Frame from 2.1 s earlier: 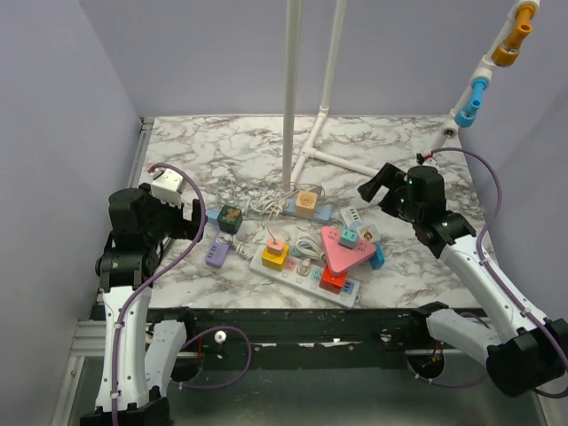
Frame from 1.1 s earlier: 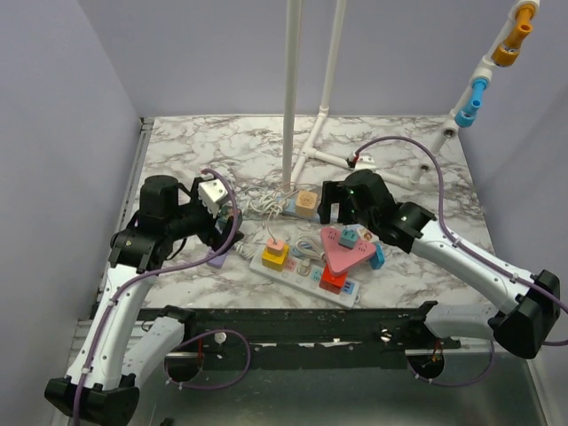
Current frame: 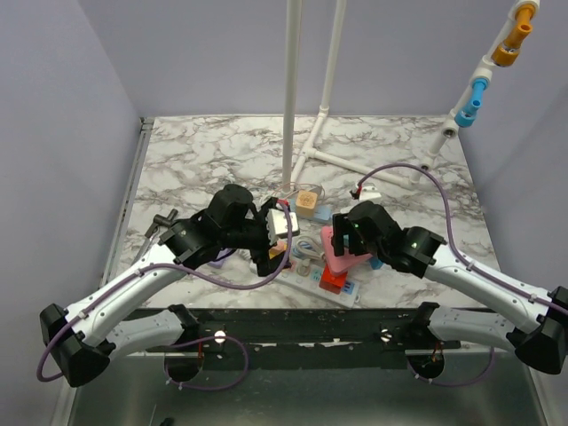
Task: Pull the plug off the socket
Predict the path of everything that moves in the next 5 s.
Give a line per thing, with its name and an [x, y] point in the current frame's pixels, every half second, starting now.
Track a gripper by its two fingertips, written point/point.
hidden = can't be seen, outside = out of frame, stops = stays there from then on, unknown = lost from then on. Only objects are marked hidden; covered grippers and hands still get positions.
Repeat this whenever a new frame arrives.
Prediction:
robot's left gripper: [285, 229]/[292, 265] [304, 234]/[311, 269] [311, 244]/[319, 278] [319, 236]/[331, 269] [323, 242]/[338, 274] [326, 241]/[340, 271] [330, 251]/[340, 276] [334, 257]/[343, 282] [321, 260]/[331, 294] [299, 265]/[304, 301] [296, 270]/[294, 304]
robot's right gripper: [333, 241]/[361, 235] [338, 238]/[357, 234] [338, 239]/[355, 235] [338, 241]/[355, 237] [340, 245]/[357, 242] [341, 247]/[358, 244] [340, 247]/[358, 244] [343, 248]/[360, 245] [337, 246]/[364, 242] [334, 243]/[364, 237] [341, 243]/[373, 244]

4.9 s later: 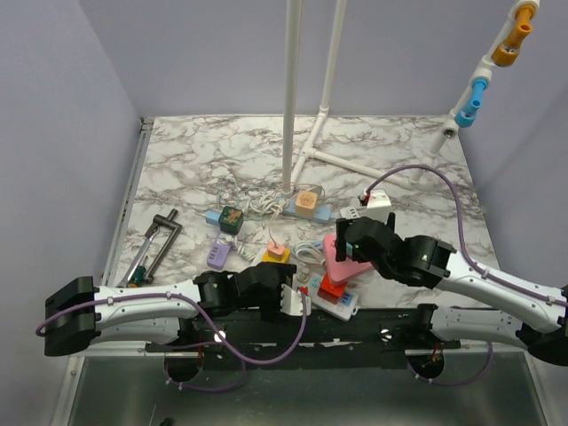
pink triangular socket: [344, 255] [344, 255] [344, 255] [343, 254] [341, 250] [341, 249] [341, 249] [339, 248] [339, 247] [338, 241] [343, 234]
small teal plug: [351, 248] [351, 248] [351, 248] [349, 246] [345, 241] [343, 241] [342, 241] [339, 239] [338, 238] [341, 231] [339, 224]
robot's left gripper: [291, 273]/[288, 308] [303, 266]/[301, 299] [304, 270]/[302, 294] [304, 270]/[301, 293] [305, 269]/[303, 285] [308, 270]/[305, 283] [311, 274]/[308, 286] [317, 275]/[314, 286] [317, 278]/[314, 288] [323, 270]/[314, 294] [302, 262]/[294, 298]
robot's right gripper: [337, 241]/[369, 238] [354, 259]/[378, 270] [347, 266]/[365, 279] [343, 262]/[354, 274] [341, 260]/[348, 269] [342, 260]/[347, 268] [344, 260]/[347, 266] [344, 257]/[346, 263] [344, 256]/[345, 262] [343, 252]/[342, 257] [347, 243]/[350, 247]

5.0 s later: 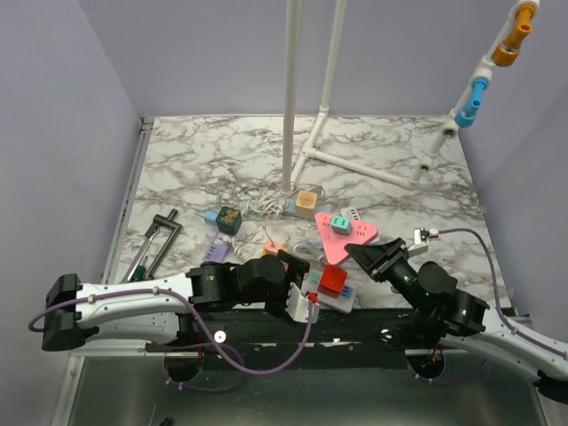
pink triangular socket: [343, 234] [330, 223] [331, 217] [331, 212] [331, 210] [329, 204] [364, 213] [397, 214] [412, 232] stops
small teal plug: [341, 225] [316, 214] [316, 212] [317, 210] hidden hidden [304, 187] [297, 190] hidden hidden hidden
robot's left gripper: [303, 263]/[296, 298] [299, 201]/[307, 242] [311, 196]/[316, 236] [316, 204]/[318, 231] [319, 204]/[320, 215] [317, 199]/[318, 210] [305, 183]/[307, 194] [294, 190]/[296, 201] [306, 200]/[306, 211] [336, 198]/[336, 209] [391, 203]/[391, 212]
robot's right gripper: [348, 244]/[350, 248] [332, 229]/[342, 230] [330, 225]/[341, 224] [329, 222]/[340, 221] [329, 223]/[339, 221] [330, 216]/[341, 216] [360, 221]/[373, 223] [406, 212]/[418, 218] [415, 228]/[424, 236] [411, 220]/[433, 243] [449, 189]/[470, 216]

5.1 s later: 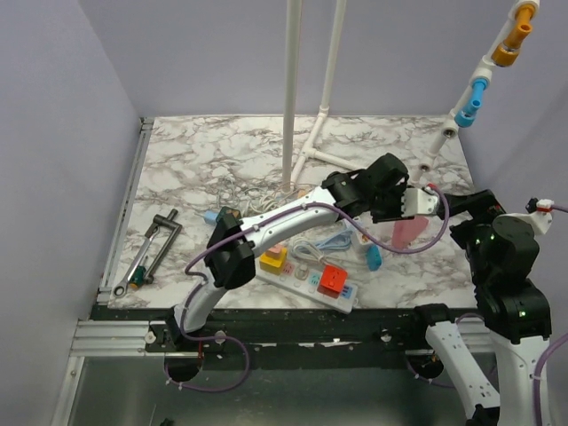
pink triangular socket: [409, 231] [394, 222] [394, 219] stops
robot's left gripper: [395, 207]/[395, 216] [403, 210]/[403, 218] [417, 232]/[412, 254] [401, 216]/[397, 249] [347, 163]/[356, 201] [286, 217]/[289, 256] [288, 224]/[290, 261] [293, 258]/[283, 291] [295, 273]/[278, 303] [292, 273]/[277, 305] [289, 269]/[277, 301]
robot's right gripper: [446, 194]/[467, 220] [445, 204]/[468, 229] [460, 218]/[482, 242] [464, 210]/[485, 235] [435, 207]/[460, 232] [386, 203]/[412, 221] [320, 211]/[353, 217] [314, 278]/[349, 280] [316, 275]/[351, 280] stops

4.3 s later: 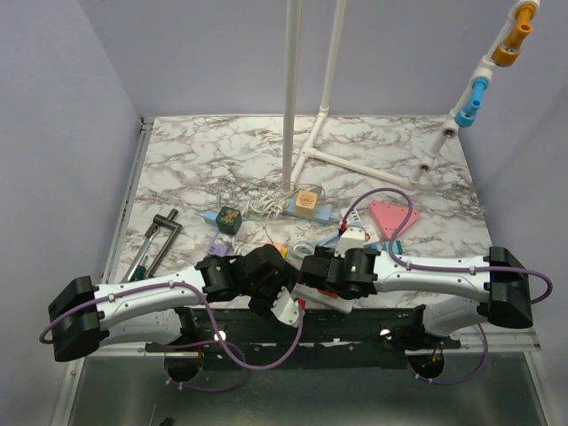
red cube plug: [330, 285] [330, 285] [331, 285] [332, 285] [335, 281] [335, 279] [333, 277] [332, 274] [332, 273] stops
small pink plug: [274, 248] [273, 248] [272, 248] [274, 248] [275, 245] [274, 242] [275, 237] stops
robot's left gripper: [293, 274]/[277, 304] [290, 270]/[278, 302] [288, 270]/[277, 302] [286, 277]/[277, 307] [294, 277]/[284, 307] [296, 262]/[288, 290] [291, 272]/[288, 283] [289, 271]/[286, 282] [290, 274]/[286, 283] [288, 278]/[283, 288] [293, 279]/[288, 288]
robot's right gripper: [319, 276]/[353, 282] [319, 276]/[350, 282] [319, 276]/[347, 282] [324, 276]/[348, 283] [324, 274]/[349, 280] [323, 269]/[347, 274] [321, 268]/[345, 274] [320, 266]/[343, 272] [319, 266]/[343, 271] [317, 269]/[340, 273] [322, 269]/[345, 273]

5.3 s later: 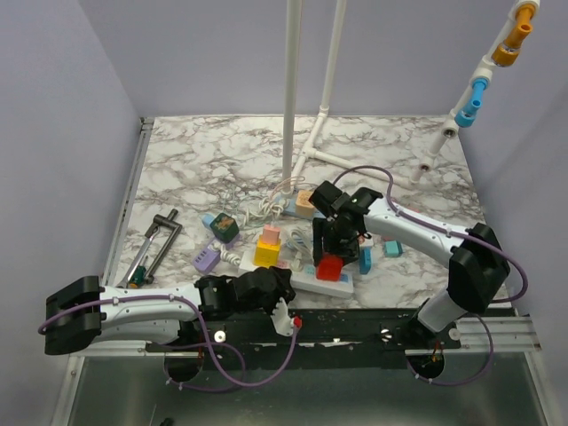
red cube plug: [329, 267] [332, 271] [334, 275] [337, 277] [338, 270] [341, 252] [380, 235] [419, 236] [428, 237] [432, 232] [437, 228]
white power strip: [296, 273] [298, 275] [299, 277] [303, 279] [303, 283] [304, 295] [307, 289] [304, 280] [302, 281] stops
yellow cube adapter: [267, 252] [270, 253] [272, 254] [275, 255] [276, 256] [280, 261] [285, 253] [280, 246] [275, 248] [273, 252] [272, 256]
small pink plug: [271, 234] [274, 236] [277, 237] [280, 237] [282, 239] [287, 244] [292, 237] [285, 231] [278, 234] [275, 239] [272, 245]
purple power strip: [208, 258] [210, 259] [213, 261] [216, 264] [215, 263] [215, 260] [220, 257] [217, 251] [213, 248] hidden hidden
robot's left gripper: [290, 277]/[285, 286] [294, 280]/[288, 289] [292, 281]/[286, 289] [296, 283]/[290, 292] [295, 280]/[289, 288] [294, 291]/[287, 298] [296, 272]/[292, 280] [287, 254]/[280, 279] [281, 264]/[275, 298] [271, 234]/[278, 270] [253, 241]/[260, 276]
robot's right gripper: [316, 263]/[339, 265] [323, 269]/[346, 273] [322, 268]/[344, 273] [325, 271]/[349, 273] [327, 264]/[350, 268] [329, 245]/[351, 248] [391, 214]/[412, 226] [421, 226]/[437, 244] [423, 225]/[439, 247] [423, 203]/[445, 229] [329, 206]/[363, 213]

